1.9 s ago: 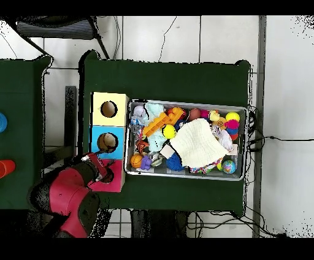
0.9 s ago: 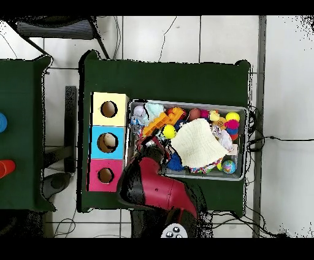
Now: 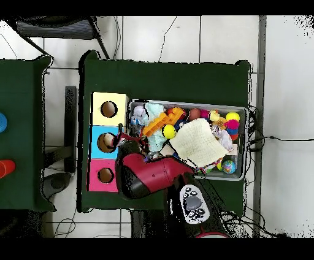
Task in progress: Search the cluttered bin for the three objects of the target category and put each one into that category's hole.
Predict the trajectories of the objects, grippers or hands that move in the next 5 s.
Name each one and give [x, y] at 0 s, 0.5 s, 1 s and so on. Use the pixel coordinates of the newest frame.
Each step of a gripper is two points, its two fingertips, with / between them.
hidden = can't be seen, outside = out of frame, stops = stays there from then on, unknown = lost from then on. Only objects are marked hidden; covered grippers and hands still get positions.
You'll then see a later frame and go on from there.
gripper: [123, 126]/[132, 129] [113, 128]/[123, 130] [122, 130]/[131, 133] [128, 131]/[138, 134] [140, 134]/[149, 138] [135, 142]/[144, 145] [129, 145]/[138, 147] [130, 143]/[139, 146] [131, 142]/[140, 144] [132, 138]/[141, 140] [133, 133]/[142, 135]

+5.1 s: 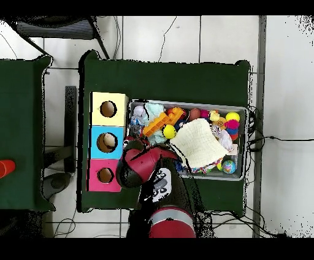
crumpled silver-blue wrapper: [136, 126] [136, 126] [136, 126] [136, 126] [136, 126] [136, 126] [137, 125] [139, 123] [139, 120] [138, 119] [138, 118]
long orange toy block: [156, 125] [156, 124] [157, 124] [157, 122] [162, 119] [166, 116] stops
gripper: [134, 132]/[143, 134] [136, 131]/[145, 133] [137, 134]/[146, 136] [139, 132]/[148, 134] [146, 124]/[155, 127] [147, 122]/[156, 125] [147, 126]/[155, 129] [147, 125]/[155, 128] [146, 123]/[154, 127] stops

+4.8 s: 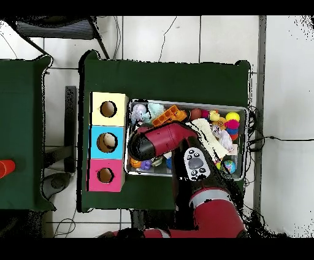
gripper: [145, 121]/[153, 125] [146, 120]/[154, 124] [150, 115]/[158, 120] [149, 111]/[157, 116] [143, 112]/[152, 117] [137, 110]/[146, 115] [133, 112]/[141, 116] [130, 116]/[139, 120] [133, 115]/[142, 119] [137, 114]/[146, 118] [139, 114]/[147, 119]

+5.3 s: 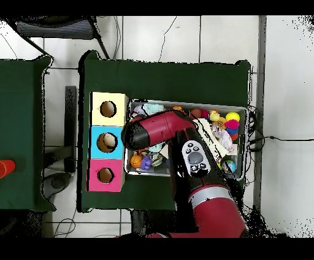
gripper: [140, 115]/[148, 119] [142, 121]/[150, 126] [142, 126]/[150, 130] [147, 133]/[148, 133] [149, 136]/[149, 136] [153, 132]/[155, 133] [145, 142]/[152, 148] [137, 149]/[144, 155] [137, 134]/[143, 140] stops

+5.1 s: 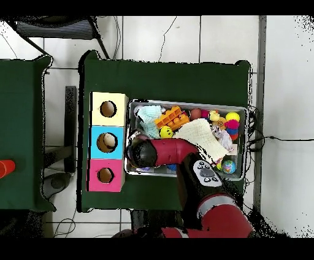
crumpled silver-blue wrapper: hidden hidden hidden hidden hidden hidden hidden hidden [118, 148] [126, 141] [129, 136]
gripper: [137, 134]/[143, 140] [137, 133]/[143, 139] [138, 134]/[143, 139] [142, 138]/[144, 140] [148, 135]/[148, 136] [141, 134]/[141, 134] [124, 139]/[124, 139] [115, 148]/[116, 148] [118, 149]/[118, 149] [128, 139]/[128, 140] [132, 136]/[132, 137]

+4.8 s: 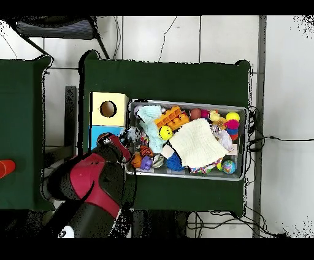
crumpled silver-blue wrapper: [131, 136] [126, 136] [123, 134] [123, 135] [123, 135] [121, 136] [114, 139] [112, 143] stops
gripper: [132, 136]/[133, 136] [129, 136]/[129, 137] [126, 135]/[126, 135] [126, 135]/[126, 135] [126, 136]/[126, 136] [124, 136]/[124, 137] [118, 139]/[118, 139] [113, 145]/[113, 146] [112, 144]/[118, 152] [119, 140]/[124, 149] [123, 138]/[128, 148]

